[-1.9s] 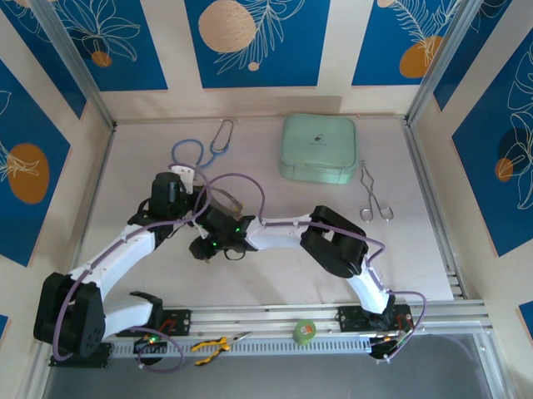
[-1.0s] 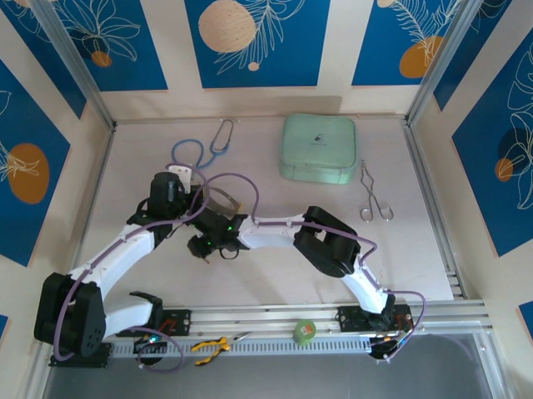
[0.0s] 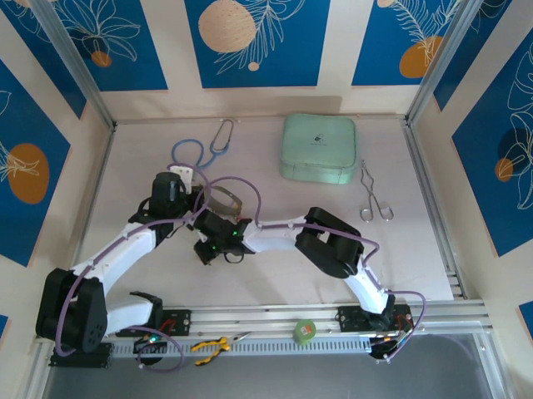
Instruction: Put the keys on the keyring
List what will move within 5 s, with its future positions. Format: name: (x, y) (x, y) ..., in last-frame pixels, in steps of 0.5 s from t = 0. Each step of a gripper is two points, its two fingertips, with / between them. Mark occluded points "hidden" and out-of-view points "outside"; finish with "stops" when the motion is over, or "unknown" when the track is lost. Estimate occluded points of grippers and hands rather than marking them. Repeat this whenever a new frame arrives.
large metal keyring with tagged keys: (218, 204) (221, 206) (228, 213) (244, 239) (250, 248) stops
key with green tag: (205, 255) (248, 253) (284, 250) (286, 243) (280, 234) (279, 235) (279, 235) (279, 235) (279, 234) (276, 228) (264, 232)
robot's left gripper: (200, 190)/(201, 190) (204, 191)/(204, 191) (222, 197)/(222, 198) (238, 227)/(238, 228) (243, 235)/(243, 235) (244, 233)/(244, 233) stops
robot's right gripper: (200, 249)/(201, 249) (238, 250)/(238, 250) (289, 242)/(289, 242) (291, 235)/(291, 235) (282, 227)/(285, 226) (284, 215)/(291, 214) (282, 232)/(289, 231) (282, 229)/(288, 228) (283, 229)/(284, 229) (278, 221)/(278, 221) (267, 225)/(267, 224)

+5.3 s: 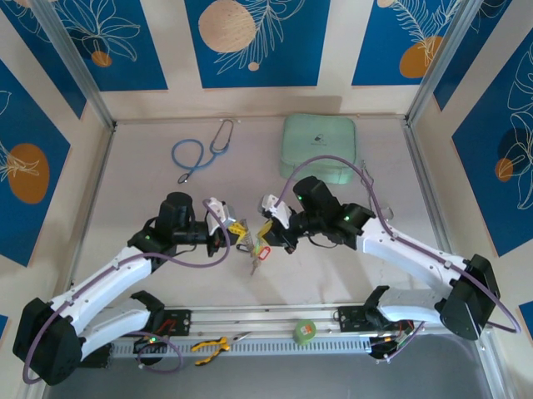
large metal keyring with tagged keys: (250, 245) (252, 249) (252, 251) (252, 251) (251, 251) (251, 251) (252, 252) (252, 252) (254, 253) stops
robot's left gripper: (245, 232)/(245, 233) (247, 240)/(247, 241) (248, 243)/(248, 243) (247, 243)/(247, 244) (245, 242)/(245, 243) (244, 240)/(244, 240) (245, 240)/(245, 240) (247, 240)/(247, 240) (251, 243)/(251, 244) (253, 245)/(253, 246) (252, 248)/(252, 249)
robot's right gripper: (260, 236)/(261, 236) (253, 238)/(253, 237) (252, 239)/(252, 239) (252, 240)/(252, 240) (252, 239)/(252, 239) (252, 239)/(252, 238) (253, 238)/(253, 238) (254, 239)/(257, 235) (266, 248)/(268, 236) (256, 249)/(257, 241) (254, 246)/(254, 246)

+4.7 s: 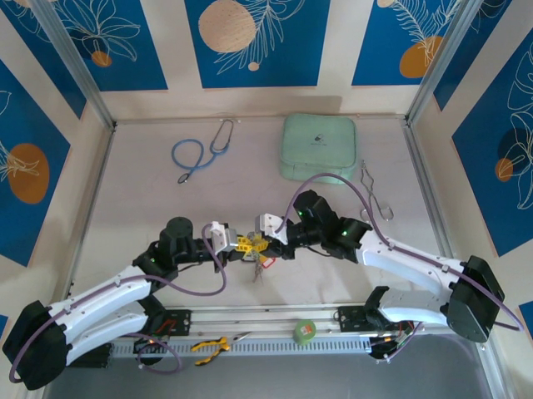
robot's right gripper: (255, 248)/(255, 242) (255, 247)/(255, 247) (256, 244)/(256, 244) (258, 249)/(258, 235) (262, 246)/(264, 233) (258, 242)/(259, 239) (259, 241)/(259, 241) (258, 245)/(259, 236) (254, 244)/(255, 239) (258, 244)/(258, 244) (252, 244)/(252, 243)

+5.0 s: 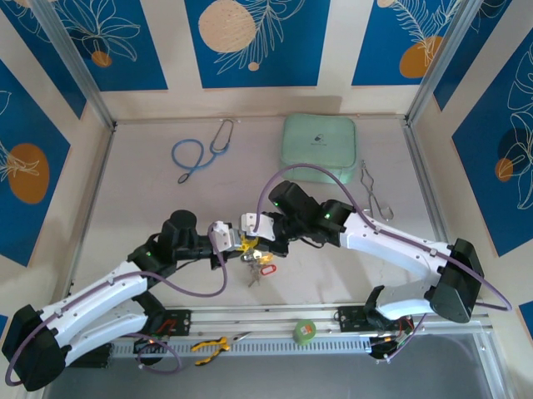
robot's right gripper: (252, 244)/(252, 243) (260, 243)/(260, 233) (257, 241)/(257, 239) (257, 243)/(257, 240) (258, 243)/(258, 242) (258, 248)/(258, 238) (256, 244)/(256, 244) (256, 246)/(256, 246) (257, 248)/(257, 239) (258, 247)/(259, 241) (259, 245)/(259, 243)

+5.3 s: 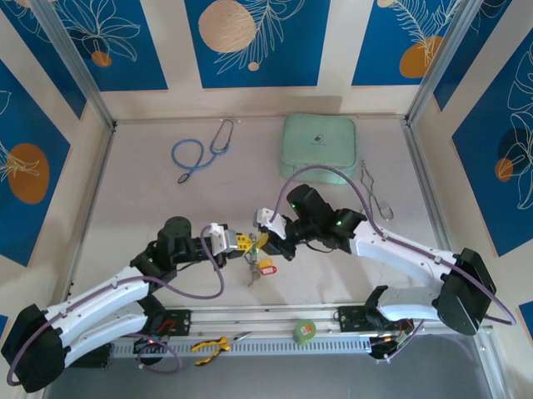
robot's right gripper: (259, 246)/(259, 245) (260, 248)/(261, 240) (256, 244)/(257, 241) (259, 245)/(259, 245) (257, 245)/(257, 244) (263, 243)/(264, 234) (256, 244)/(256, 239) (257, 242)/(257, 242) (257, 245)/(257, 245) (261, 246)/(261, 238) (261, 245)/(261, 239)

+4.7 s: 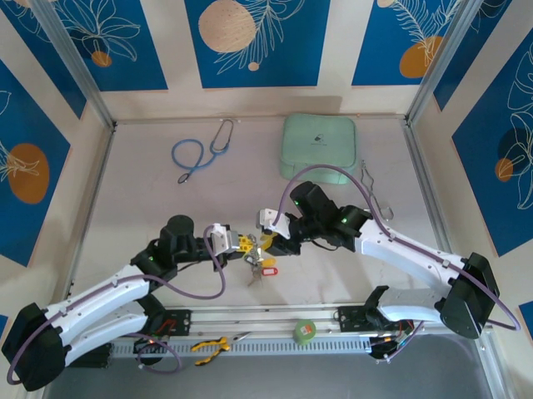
robot's right gripper: (263, 247)/(263, 239) (261, 243)/(261, 242) (261, 244)/(261, 243) (262, 242)/(262, 235) (260, 240)/(260, 236) (260, 239)/(260, 238) (263, 241)/(263, 241) (260, 241)/(260, 241) (258, 242)/(258, 242) (265, 237)/(266, 228) (265, 237)/(265, 232)

